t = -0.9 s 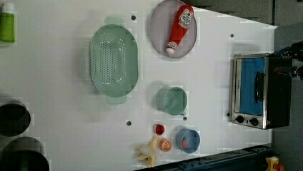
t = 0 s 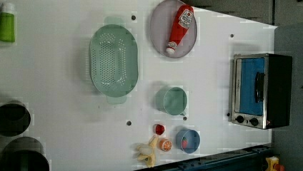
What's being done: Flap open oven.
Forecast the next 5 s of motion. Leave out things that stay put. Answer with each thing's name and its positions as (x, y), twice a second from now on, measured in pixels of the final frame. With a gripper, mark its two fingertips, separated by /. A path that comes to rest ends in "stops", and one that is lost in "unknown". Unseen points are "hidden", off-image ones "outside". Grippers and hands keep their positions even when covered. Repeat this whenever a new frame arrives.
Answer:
blue oven door with black handle: (251, 87) (251, 87) (251, 87) (251, 87) (251, 87) (251, 87) (251, 87) (250, 87) (247, 87) (244, 86) (234, 86)
robot gripper: outside outside (284, 96)/(284, 92) (278, 94)/(278, 91) (272, 92)/(272, 89) (267, 91)/(267, 88) (262, 90)/(262, 88) (257, 89)/(257, 87) (249, 88)/(249, 86) (241, 87)/(241, 85) (229, 87)/(229, 84)

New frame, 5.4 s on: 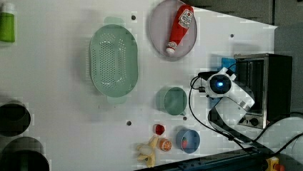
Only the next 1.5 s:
robot gripper: (218, 87)/(218, 84) (216, 83)/(217, 80) (226, 79)/(227, 76) (242, 78)/(243, 76)

